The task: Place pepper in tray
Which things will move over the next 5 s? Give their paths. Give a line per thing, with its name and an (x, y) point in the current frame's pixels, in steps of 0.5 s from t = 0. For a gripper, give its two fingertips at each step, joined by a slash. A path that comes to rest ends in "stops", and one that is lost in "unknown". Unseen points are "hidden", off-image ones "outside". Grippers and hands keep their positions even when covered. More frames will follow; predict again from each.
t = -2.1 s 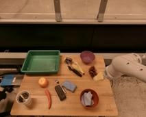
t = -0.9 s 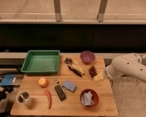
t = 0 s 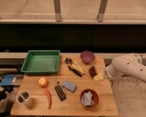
robot's right gripper: (94, 81)/(110, 77) (84, 81)/(99, 74) (67, 85)/(80, 75) (65, 87)/(77, 77) (67, 89)/(79, 78) (58, 90)/(69, 78) (46, 94)/(55, 79) (43, 97)/(52, 81) (41, 98)/(50, 83) (41, 100)/(50, 86) (42, 101)/(52, 88)

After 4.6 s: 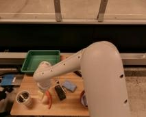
red chili pepper: (49, 98) (49, 98) (49, 99) (51, 99) (52, 98) (54, 89) (56, 81) (56, 70) (55, 67) (53, 64) (51, 62)
robot's right gripper: (41, 100)/(51, 86) (42, 102)/(52, 88) (44, 100)/(51, 91) (47, 96)/(48, 94) (48, 94)/(48, 94) (49, 87)/(50, 86) (52, 77)/(53, 76) (52, 66)/(53, 66) (51, 62)/(52, 61) (51, 62)/(52, 61) (48, 57)/(48, 57)

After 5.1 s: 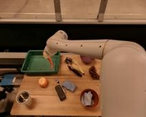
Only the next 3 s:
red chili pepper: (50, 61) (50, 58) (47, 58) stops
robot's right gripper: (47, 57)/(47, 56) (45, 55)/(46, 54) (43, 56)/(45, 53) (43, 56)/(45, 53) (43, 56)/(45, 53) (43, 56)/(45, 54) (40, 58)/(47, 51)

